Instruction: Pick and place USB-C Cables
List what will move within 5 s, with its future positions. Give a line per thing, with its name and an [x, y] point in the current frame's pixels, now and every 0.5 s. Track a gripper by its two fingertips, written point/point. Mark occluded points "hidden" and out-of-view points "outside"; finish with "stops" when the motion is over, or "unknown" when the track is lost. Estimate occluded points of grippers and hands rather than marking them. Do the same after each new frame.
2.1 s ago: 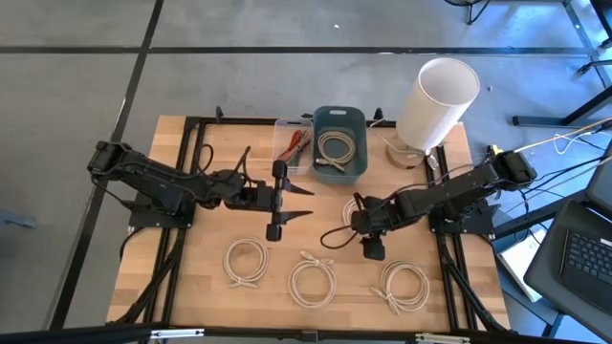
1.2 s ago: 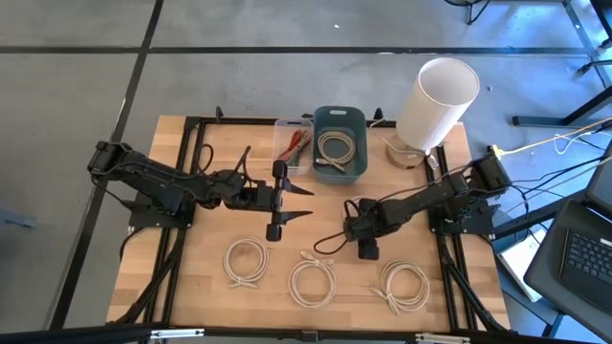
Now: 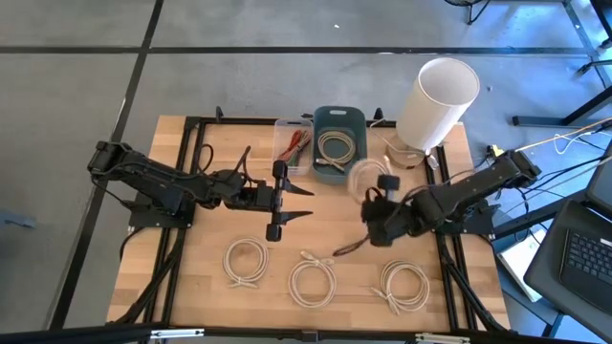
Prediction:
coiled white USB-C cable: [369, 182] [353, 164] [337, 147] [333, 143] [335, 147] stops
robot's right gripper: [368, 204]/[368, 204] [344, 155]/[344, 155] [333, 146]/[333, 145] [331, 153]/[331, 153] [331, 159]/[331, 158] [332, 161]/[333, 156] [331, 150]/[332, 144] [349, 157]/[351, 150] [385, 222]/[386, 215] [396, 272]/[396, 265] [405, 266]/[405, 258]

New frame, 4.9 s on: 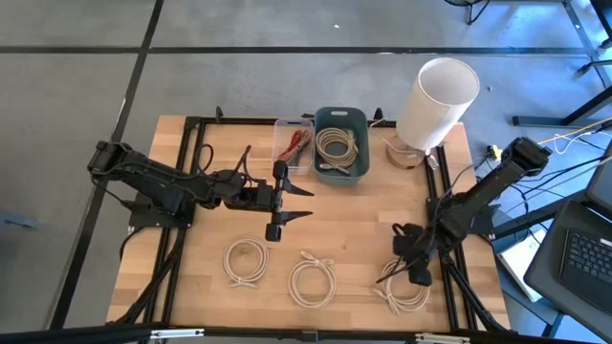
coiled white USB-C cable: [404, 287] [403, 288] [400, 292] [396, 290] [377, 246] [359, 202] [340, 161] [336, 143] [333, 147] stops
robot's right gripper: [404, 268]/[403, 260] [406, 269]/[406, 262] [406, 274]/[407, 267] [400, 268]/[400, 267] [385, 267]/[385, 266] [373, 192]/[373, 191] [359, 144]/[359, 143] [351, 122]/[351, 122] [349, 133]/[349, 133] [348, 139]/[349, 138] [348, 141]/[350, 137]

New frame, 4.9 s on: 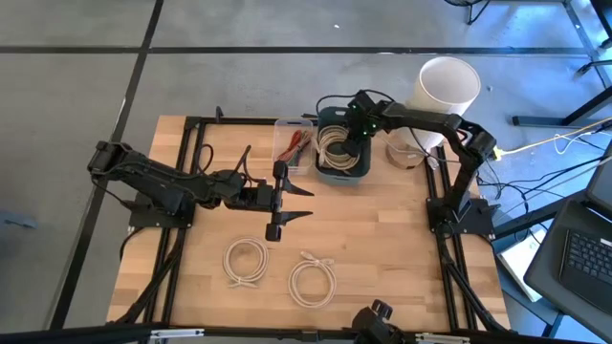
coiled white USB-C cable: [312, 282] [312, 282] [312, 282] [312, 282] [312, 282] [312, 282] [312, 282] [312, 282] [320, 279] [339, 261] [360, 218]
robot's right gripper: [348, 141]/[350, 137] [346, 134]/[349, 130] [344, 136]/[347, 131] [351, 135]/[354, 129] [377, 217]/[377, 210] [344, 262]/[343, 255] [325, 263]/[325, 256] [320, 268]/[321, 260] [320, 261]/[320, 257] [340, 241]/[340, 241] [371, 203]/[371, 203]

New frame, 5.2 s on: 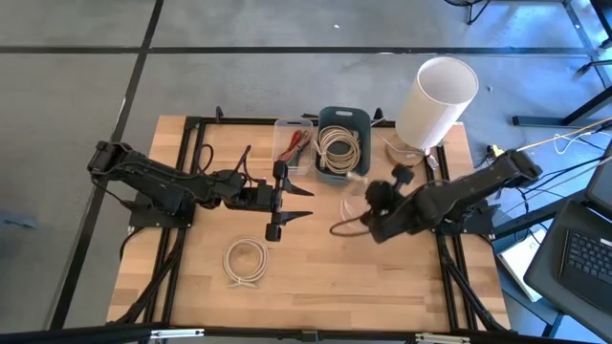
coiled white USB-C cable: [359, 201] [344, 153] [345, 140] [342, 148] stops
robot's left gripper: [314, 196]/[313, 212] [314, 196]/[313, 212] [314, 196]/[313, 212] [314, 196]/[313, 212] [314, 196]/[313, 212] [314, 196]/[313, 212] [314, 196]/[313, 212] [314, 196]/[313, 212] [314, 197]/[313, 211] [294, 238]/[291, 248] [256, 240]/[259, 250]
robot's right gripper: [371, 185]/[371, 185] [363, 134]/[363, 134] [354, 117]/[354, 117] [347, 137]/[347, 137] [345, 139]/[346, 136] [347, 132]/[353, 124] [379, 190]/[380, 180] [383, 252]/[380, 239] [355, 261]/[352, 248] [350, 248]/[348, 235] [350, 248]/[348, 235]

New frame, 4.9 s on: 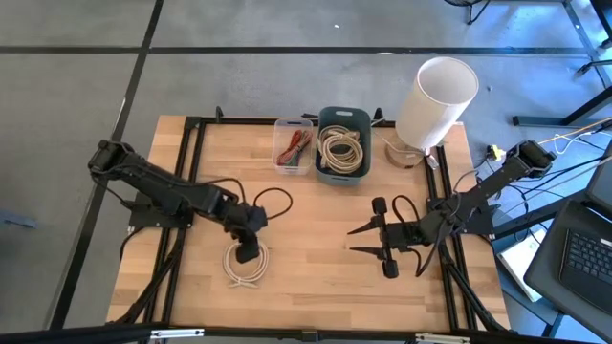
coiled white USB-C cable: [246, 262] [246, 262] [247, 259] [252, 259] [269, 261] [279, 261] [281, 258] [279, 258] [274, 261] [280, 254] [285, 231]
robot's left gripper: [256, 238]/[258, 249] [250, 241]/[252, 253] [249, 238]/[249, 250] [251, 239]/[251, 242] [261, 247]/[261, 247] [284, 235]/[284, 235] [270, 239]/[270, 244] [270, 229]/[272, 241] [269, 237]/[269, 239] [277, 227]/[277, 229] [287, 207]/[287, 209]

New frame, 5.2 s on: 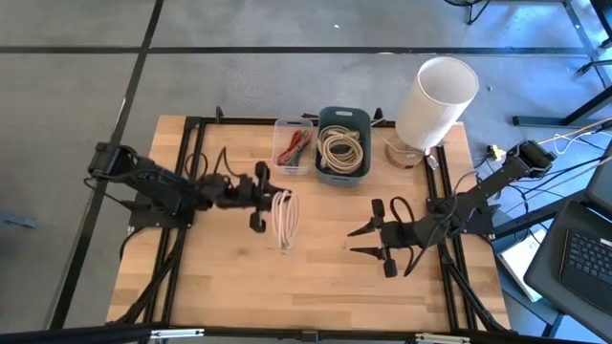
coiled white USB-C cable: [285, 220] [305, 214] [318, 215] [331, 216] [337, 206] [344, 197] [351, 176] [359, 155] [360, 153] [348, 140] [339, 144]
robot's left gripper: [292, 195]/[292, 197] [313, 186]/[313, 189] [338, 188]/[337, 191] [344, 190]/[343, 192] [344, 190]/[343, 195] [344, 180]/[341, 198] [326, 162]/[329, 180] [325, 161]/[328, 179] [318, 147]/[325, 165] stops
robot's right gripper: [350, 249]/[348, 236] [346, 242]/[344, 229] [331, 246]/[329, 233] [325, 247]/[322, 234] [318, 236]/[318, 234] [327, 225]/[327, 223] [355, 189]/[356, 188] [365, 168]/[365, 166] [365, 172]/[366, 171] [354, 146]/[354, 145] [344, 154]/[344, 153]

